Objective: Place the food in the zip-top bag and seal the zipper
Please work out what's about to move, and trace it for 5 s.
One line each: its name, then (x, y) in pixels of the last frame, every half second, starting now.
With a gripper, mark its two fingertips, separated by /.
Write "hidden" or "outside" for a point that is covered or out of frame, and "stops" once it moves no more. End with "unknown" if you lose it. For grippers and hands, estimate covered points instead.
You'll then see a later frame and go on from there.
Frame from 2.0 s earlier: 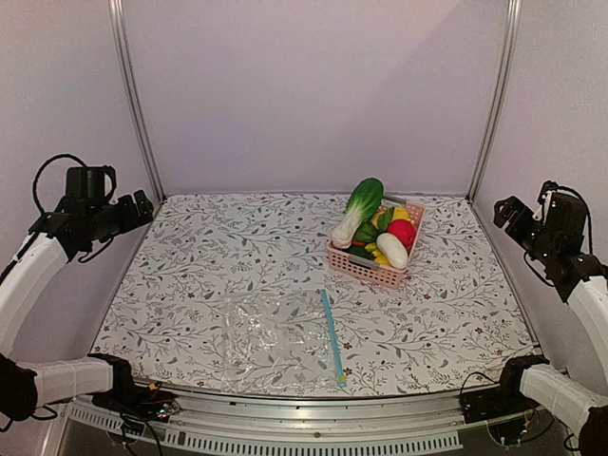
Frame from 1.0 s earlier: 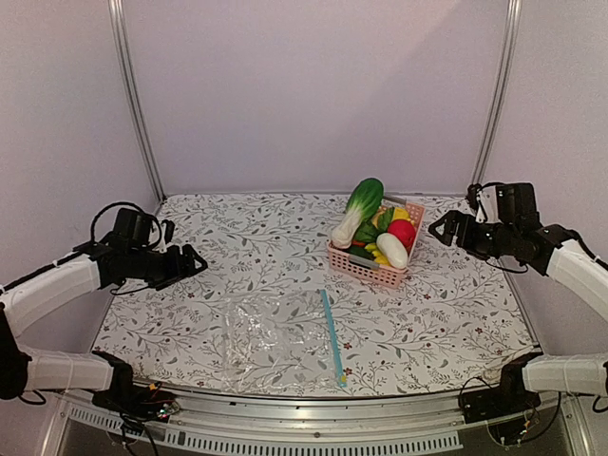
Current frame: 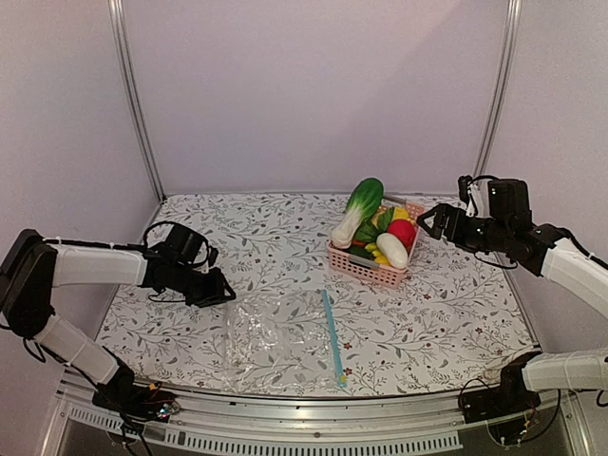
clear zip-top bag with blue zipper: (282, 341) (270, 318) (261, 271) (256, 241) (258, 245) (271, 248) (310, 230) (311, 232) (316, 228) (318, 226) (319, 232)
robot's left gripper: (227, 300)/(235, 297) (236, 276)/(236, 276) (230, 222)/(230, 222) (221, 187)/(221, 187) (219, 186)/(219, 186) (209, 199)/(222, 199) (199, 196)/(229, 200) (256, 230)/(287, 247) (276, 246)/(296, 259) (283, 249)/(290, 253) (283, 244)/(283, 244)
robot's right gripper: (418, 220)/(443, 231) (410, 224)/(435, 234) (354, 245)/(378, 249) (325, 237)/(339, 239) (327, 231)/(327, 231) (329, 230)/(329, 230) (335, 201)/(335, 201) (333, 193)/(333, 193) (339, 184)/(339, 184) (338, 184)/(338, 184) (336, 175)/(355, 201)

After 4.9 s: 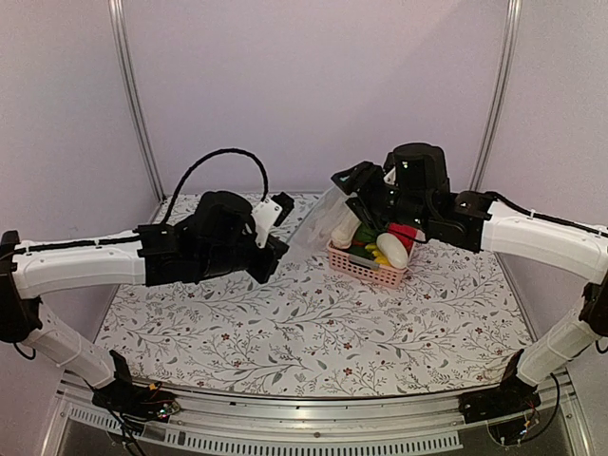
clear zip-top bag with blue zipper: (318, 226) (321, 258) (324, 289) (320, 291) (316, 296) (307, 279) (295, 250) (290, 247) (288, 255) (288, 258) (280, 268)
robot's left gripper: (286, 248)/(286, 248) (260, 241)/(260, 241) (255, 272)/(255, 272) (257, 281)/(257, 281) (259, 281)/(259, 282) (218, 235)/(242, 257) (192, 223)/(214, 237) (208, 213)/(222, 234) (212, 205)/(215, 221) (214, 214)/(214, 220) (217, 223)/(217, 223)
robot's right gripper: (333, 177)/(348, 200) (372, 155)/(405, 161) (339, 216)/(357, 196) (321, 262)/(330, 241) (320, 255)/(322, 251) (327, 236)/(327, 236) (322, 208)/(322, 208) (327, 199)/(327, 199) (329, 207)/(329, 207) (330, 209)/(330, 209) (332, 213)/(337, 214)

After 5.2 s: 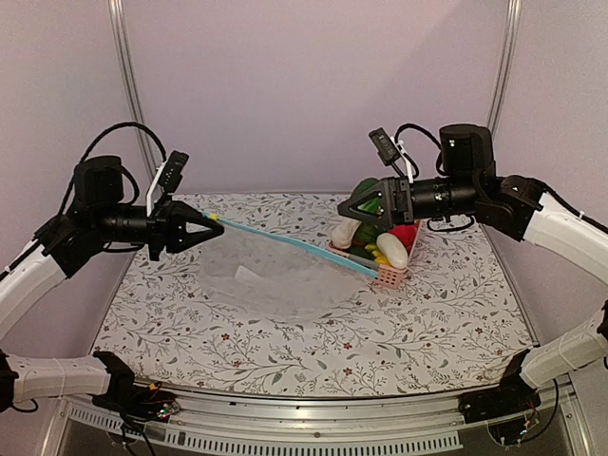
clear zip-top bag with blue zipper: (275, 273) (277, 291) (278, 296) (282, 301) (283, 302) (283, 302) (285, 300) (287, 299) (285, 295) (283, 290) (278, 284)
robot's left gripper: (222, 228)/(222, 228) (245, 229)/(245, 229) (251, 245)/(251, 245) (254, 252)/(254, 252) (255, 253)/(255, 253) (255, 253)/(255, 253) (255, 253)/(255, 253) (255, 252)/(255, 252) (252, 247)/(252, 247) (250, 243)/(250, 243) (245, 235)/(245, 235)
robot's right gripper: (340, 210)/(349, 209) (309, 228)/(327, 211) (267, 238)/(284, 220) (246, 251)/(260, 236) (243, 243)/(254, 232) (245, 244)/(254, 235) (249, 240)/(251, 238) (250, 241)/(251, 239) (250, 239)/(252, 238) (253, 240)/(255, 238) (263, 241)/(265, 239)

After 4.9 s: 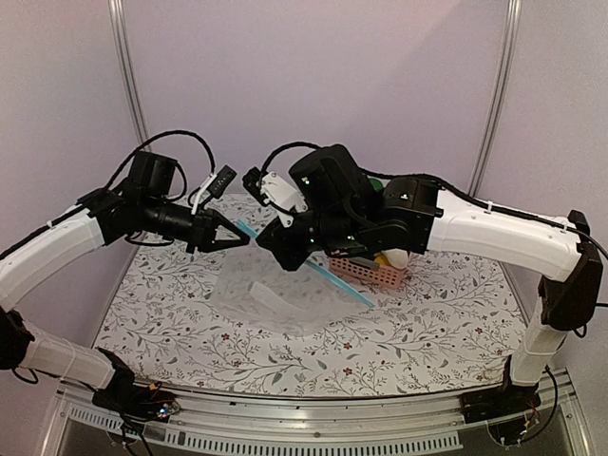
clear zip-top bag with blue zipper: (280, 287) (273, 275) (265, 263) (256, 255) (250, 256) (250, 263) (257, 270) (257, 270) (258, 270) (258, 269) (260, 257)
robot's left gripper: (247, 239)/(247, 239) (237, 223)/(237, 223) (221, 213)/(221, 213) (206, 206)/(206, 206) (203, 205)/(203, 205) (224, 216)/(224, 216) (228, 220)/(228, 220) (228, 220)/(228, 220) (228, 220)/(228, 220) (229, 221)/(229, 221) (209, 205)/(225, 214)
robot's right gripper: (260, 241)/(262, 239) (279, 237)/(280, 236) (296, 235)/(298, 234) (309, 232)/(310, 231) (310, 233)/(311, 231) (297, 244)/(320, 227) (282, 232)/(307, 214) (274, 240)/(292, 225) (272, 245)/(285, 234) (267, 245)/(267, 245) (264, 235)/(264, 235)

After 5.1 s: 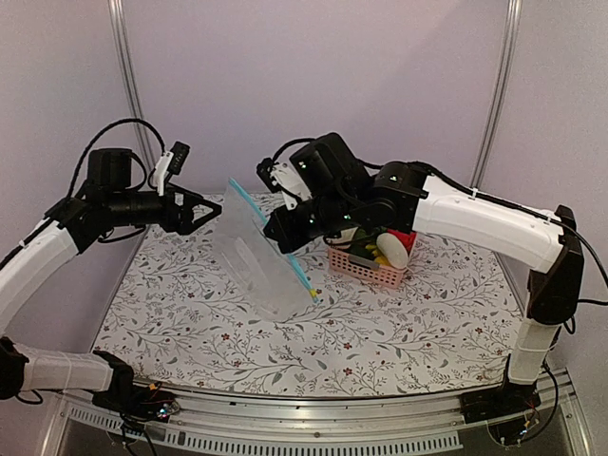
clear zip-top bag with blue zipper: (260, 256) (276, 252) (287, 252) (289, 249) (291, 246) (292, 242) (287, 237) (270, 244) (267, 271) stops
robot's left gripper: (203, 200)/(221, 210) (192, 197)/(212, 196) (244, 219)/(265, 214) (263, 224)/(284, 217) (273, 214)/(286, 209) (279, 222)/(286, 220) (266, 216)/(266, 216) (247, 207)/(247, 207) (268, 244)/(268, 244) (272, 239)/(272, 239) (269, 238)/(269, 238)
robot's right gripper: (267, 232)/(267, 232) (292, 227)/(292, 227) (298, 223)/(298, 223) (295, 221)/(295, 221) (292, 224)/(292, 224) (296, 223)/(296, 223) (312, 218)/(312, 218) (306, 227)/(306, 227) (302, 254)/(320, 254) (321, 209)/(360, 214) (357, 197)/(389, 209)

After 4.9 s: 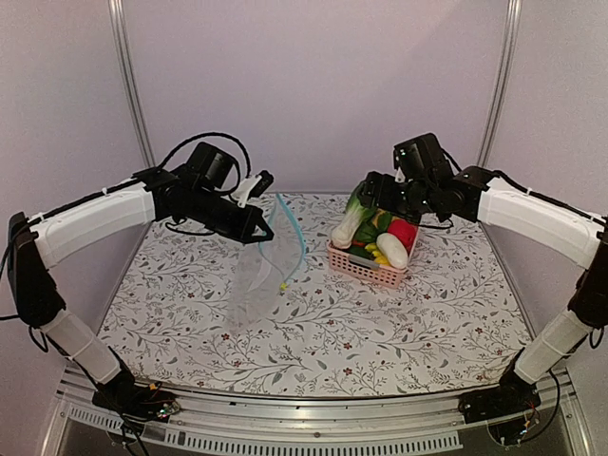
clear zip-top bag with blue zipper: (265, 267) (260, 264) (258, 261) (256, 259) (255, 256) (254, 254) (254, 251) (256, 244) stops
green and white bok choy: (358, 211) (358, 211) (357, 210) (356, 209) (360, 199) (375, 165) (366, 144) (317, 144) (302, 139) (341, 135) (378, 162)
white radish with green leaves: (389, 245) (389, 245) (388, 246) (384, 245) (386, 240) (385, 218) (345, 196) (306, 209) (309, 219) (356, 210) (379, 213)
robot's left gripper: (271, 236)/(271, 236) (266, 234)/(266, 234) (263, 231)/(263, 231) (262, 229)/(262, 229) (259, 225)/(259, 225) (258, 225)/(258, 225) (260, 221)/(260, 221) (262, 217)/(262, 217) (263, 217)/(263, 217) (262, 218)/(262, 218) (260, 221)/(260, 221)
robot's right gripper: (358, 195)/(392, 206) (349, 216)/(374, 228) (345, 215)/(362, 226) (345, 216)/(355, 223) (350, 207)/(360, 214) (364, 177)/(374, 184) (355, 162)/(366, 167) (312, 160)/(325, 161) (283, 171)/(297, 168) (327, 162)/(342, 161) (375, 183)/(386, 186)

